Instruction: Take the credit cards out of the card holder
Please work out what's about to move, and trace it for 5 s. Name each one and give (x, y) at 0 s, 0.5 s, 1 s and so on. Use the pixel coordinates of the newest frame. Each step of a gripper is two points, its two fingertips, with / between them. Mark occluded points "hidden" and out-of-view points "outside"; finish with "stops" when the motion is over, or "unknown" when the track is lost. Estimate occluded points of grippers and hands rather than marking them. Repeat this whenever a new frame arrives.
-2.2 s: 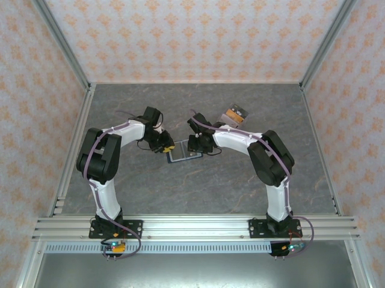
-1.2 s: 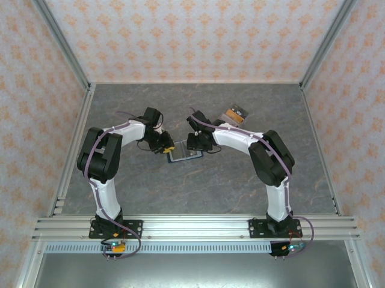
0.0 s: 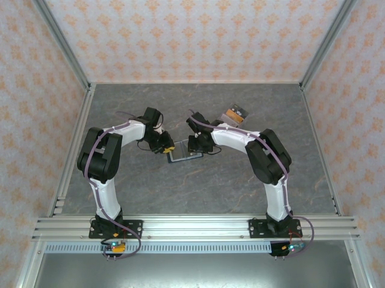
black credit card: (191, 149) (188, 148) (183, 149) (180, 149) (179, 150) (181, 149) (187, 144) (193, 140) (235, 108) (244, 104) (239, 110)
robot's left gripper: (171, 150)/(173, 149) (171, 150)/(173, 149) (171, 150)/(173, 148) (163, 144)/(165, 143) (170, 146)/(171, 145) (171, 151)/(171, 151) (170, 151)/(172, 150) (166, 150)/(172, 146) (146, 139)/(162, 130) (142, 138)/(161, 129) (142, 138)/(160, 129)
robot's right gripper: (192, 150)/(198, 150) (189, 148)/(195, 148) (177, 146)/(185, 147) (175, 146)/(182, 148) (181, 146)/(187, 148) (182, 149)/(186, 150) (184, 148)/(184, 148) (197, 137)/(197, 137) (239, 107)/(239, 107) (247, 103)/(247, 103) (242, 106)/(242, 106)

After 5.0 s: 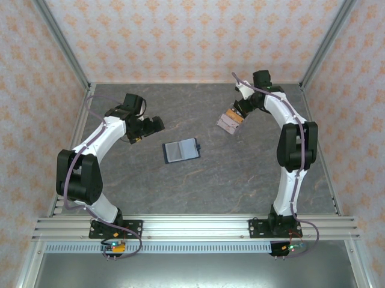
black credit card: (174, 152) (174, 152) (174, 152) (174, 152) (174, 152) (176, 151) (178, 151) (186, 147) stops
robot's left gripper: (142, 138)/(160, 129) (142, 138)/(161, 130) (146, 145)/(162, 136) (162, 151)/(170, 147) (167, 154)/(172, 151) (169, 154)/(175, 151) (176, 150)/(181, 146) (182, 148)/(187, 144) (168, 148)/(174, 144) (168, 145)/(173, 142) (178, 150)/(181, 148)
robot's right gripper: (242, 106)/(242, 106) (239, 106)/(245, 103) (215, 112)/(227, 112) (186, 141)/(196, 143) (187, 145)/(196, 148) (188, 148)/(196, 150) (188, 147)/(196, 149) (196, 142)/(203, 145) (186, 141)/(193, 143) (190, 145)/(196, 146) (192, 147)/(196, 148)

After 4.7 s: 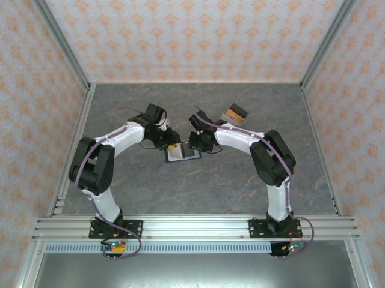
black credit card: (188, 149) (187, 149) (186, 149) (186, 148) (183, 148) (173, 141) (177, 127) (183, 116) (201, 111) (222, 106) (230, 107)
robot's left gripper: (176, 146)/(180, 143) (178, 150)/(181, 148) (179, 151)/(182, 148) (180, 148)/(181, 147) (179, 147)/(179, 147) (168, 142)/(168, 142) (172, 127)/(172, 127) (178, 115)/(178, 114) (177, 114)/(177, 114) (153, 134)/(164, 126) (142, 138)/(159, 128)
robot's right gripper: (192, 146)/(197, 148) (191, 147)/(195, 148) (189, 148)/(193, 149) (190, 149)/(192, 149) (191, 148)/(193, 149) (190, 147)/(193, 148) (190, 118)/(200, 124) (184, 111)/(189, 117) (185, 112)/(186, 113) (218, 105)/(218, 105) (247, 98)/(247, 98)

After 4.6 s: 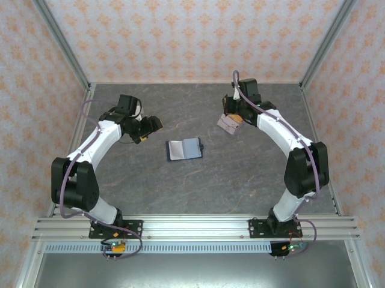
black credit card: (226, 106) (231, 107) (236, 109) (238, 111) hidden (239, 111) stops
robot's left gripper: (148, 136)/(160, 128) (142, 137)/(159, 127) (142, 139)/(160, 129) (143, 140)/(161, 130) (144, 140)/(162, 129) (158, 142)/(175, 133) (170, 145)/(178, 140) (173, 148)/(177, 146) (173, 152)/(175, 151) (173, 151)/(175, 150) (152, 126)/(165, 120)
robot's right gripper: (228, 104)/(228, 104) (245, 99)/(245, 99) (239, 106)/(239, 106) (238, 109)/(240, 107) (228, 106)/(234, 103) (195, 122)/(203, 122) (194, 145)/(199, 146) (196, 149)/(200, 151) (194, 151)/(196, 151) (189, 149)/(191, 150) (214, 116)/(229, 121)

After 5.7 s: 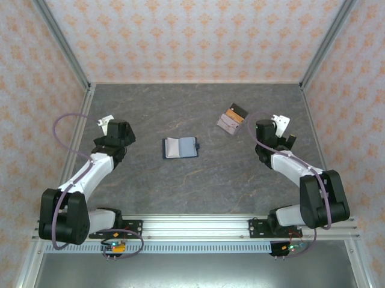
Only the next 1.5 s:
robot's left gripper: (103, 140)/(124, 131) (104, 139)/(126, 133) (109, 136)/(130, 132) (114, 136)/(135, 133)
robot's right gripper: (270, 127)/(290, 136) (266, 132)/(286, 138) (261, 132)/(282, 137) (263, 130)/(283, 137)

